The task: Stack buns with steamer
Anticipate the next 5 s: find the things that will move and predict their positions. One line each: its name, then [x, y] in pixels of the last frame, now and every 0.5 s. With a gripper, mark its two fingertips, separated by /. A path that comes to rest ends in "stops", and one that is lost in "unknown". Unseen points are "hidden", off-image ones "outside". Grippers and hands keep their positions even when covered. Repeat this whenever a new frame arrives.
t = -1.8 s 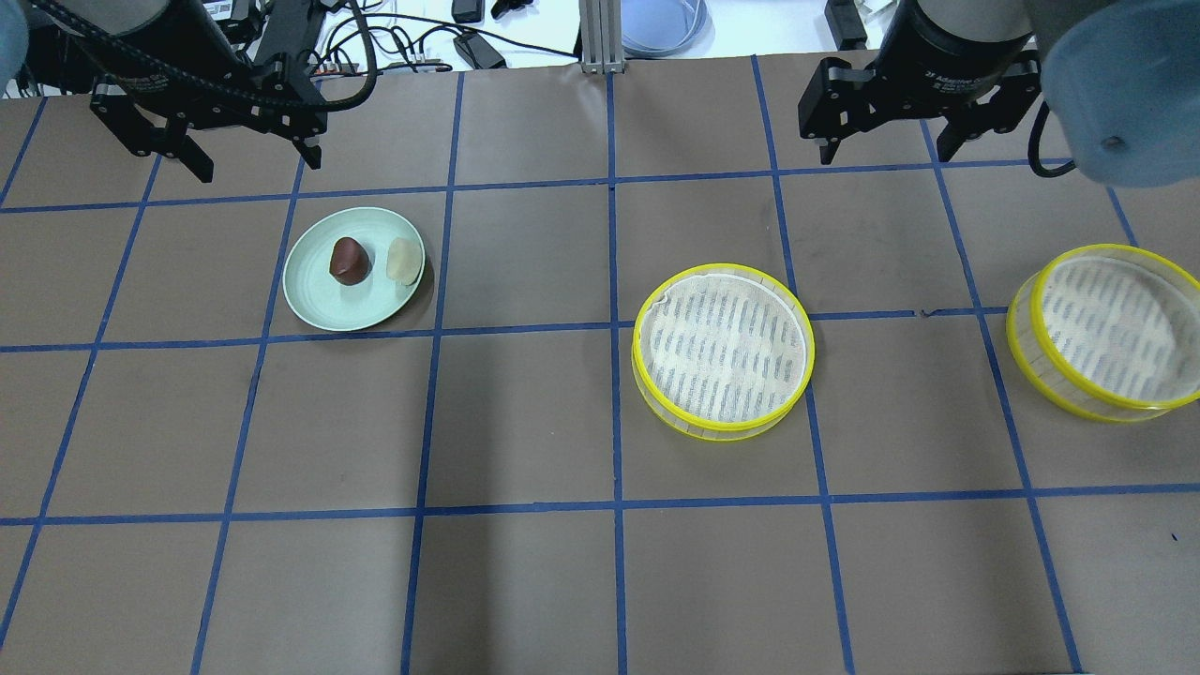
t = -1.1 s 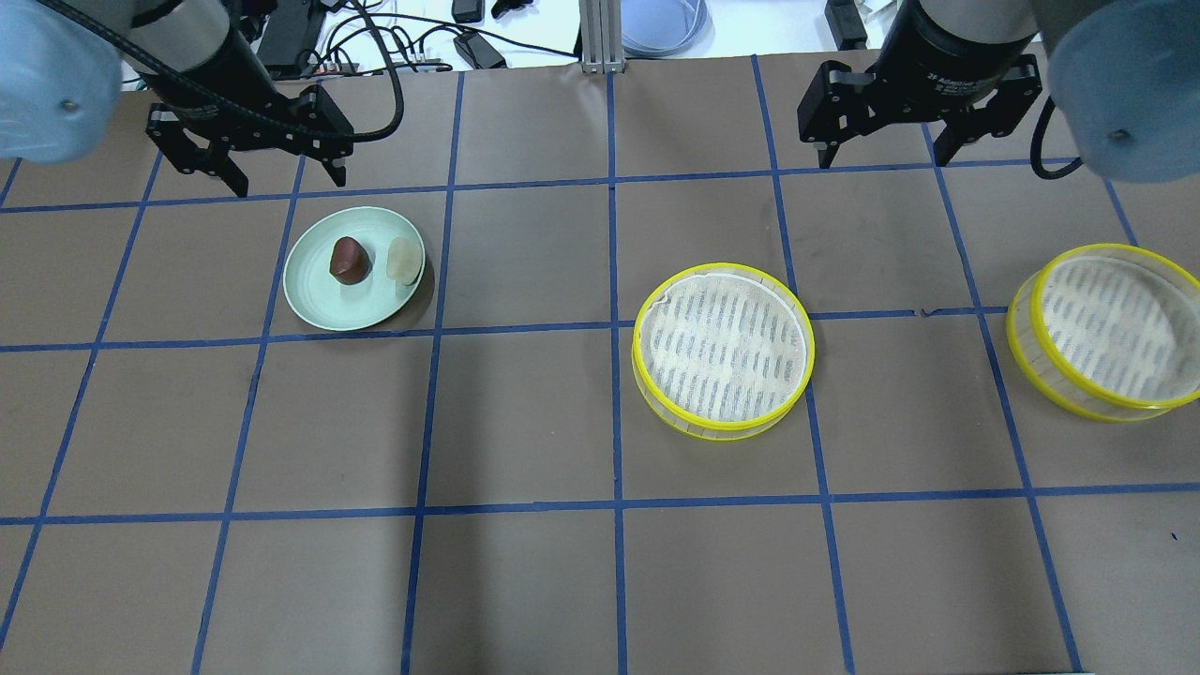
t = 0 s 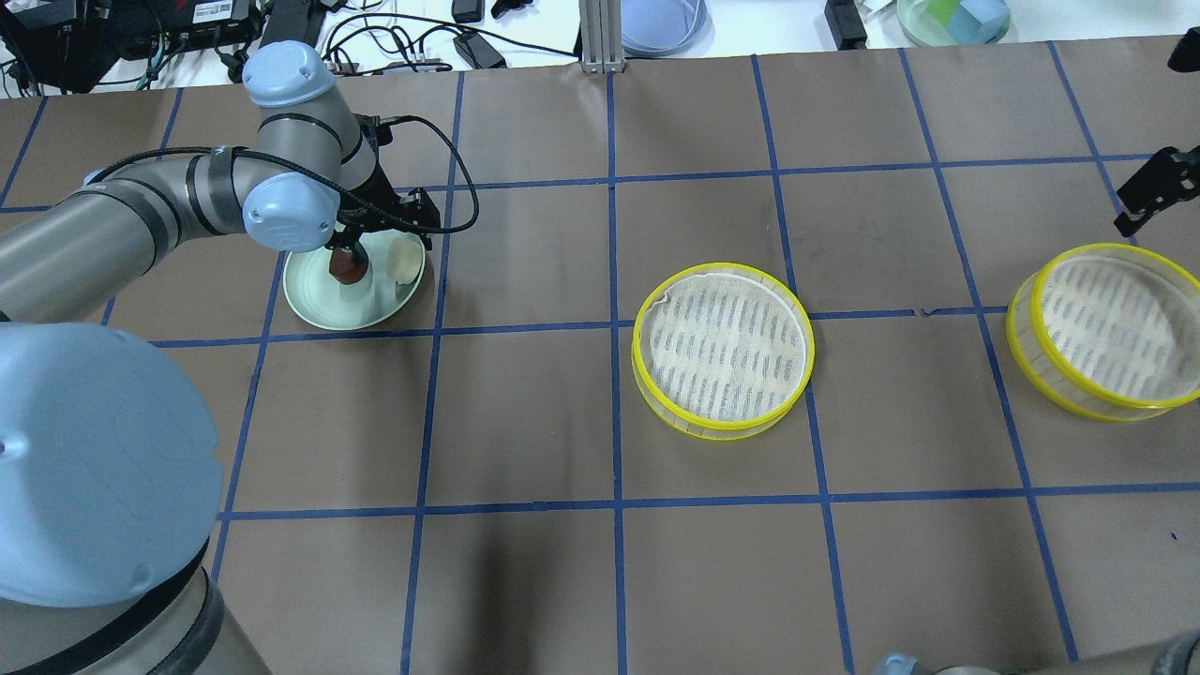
white bun: [403, 261] [403, 261] [423, 251] [445, 241] [532, 260] hidden hidden [724, 330] hidden hidden hidden
yellow-rimmed steamer basket: [1110, 332] [1110, 332] [1109, 324] [1107, 316] [1098, 304] [1051, 280] [992, 272] [927, 285] [839, 300] [764, 314] [750, 318]
robot's left gripper: [367, 258]/[427, 246] [378, 263]/[433, 250] [408, 259]/[429, 253] [416, 239]/[424, 237] [529, 239]/[535, 237] [676, 307]/[683, 306] [698, 337]/[740, 327] [649, 313]/[722, 296] [494, 229]/[570, 218] [330, 208]/[404, 200] [310, 216]/[376, 207]
robot's right gripper: [1122, 232]/outside [1159, 280]/outside [1163, 293]/outside [1177, 291]/[1183, 289] [1185, 275]/[1192, 273] [1127, 251]/[1134, 250] [1066, 246]/[1072, 244] [1019, 262]/[1026, 261] [945, 276]/[952, 275] [846, 305]/[853, 304] [822, 315]/[829, 315]

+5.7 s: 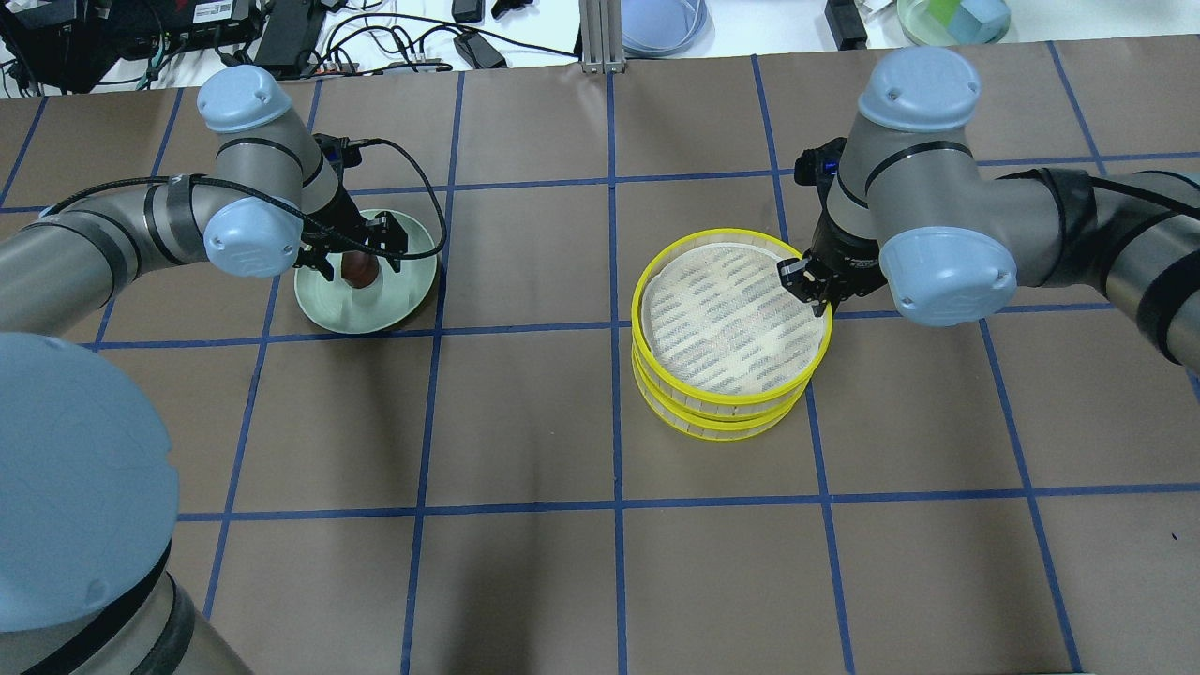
brown bun: [360, 264] [364, 264] [364, 248] [371, 234] [430, 238] [554, 269] [658, 303] [673, 331] stops
robot's left gripper: [336, 275]/[397, 267] [353, 275]/[385, 270] [361, 253]/[367, 252] [348, 228]/[354, 227] [417, 236]/[423, 235] [568, 266]/[574, 264] [689, 307]/[695, 304] [678, 326]/[721, 305] [614, 297]/[690, 271] [405, 208]/[495, 202] [269, 156]/[367, 150]
robot's right gripper: [817, 311]/[824, 310] [817, 314]/[824, 313] [815, 319]/[822, 319] [812, 318]/[826, 317] [800, 267]/[868, 261] [837, 176]/[936, 169] [869, 118]/[986, 111] [866, 126]/[982, 119] stops

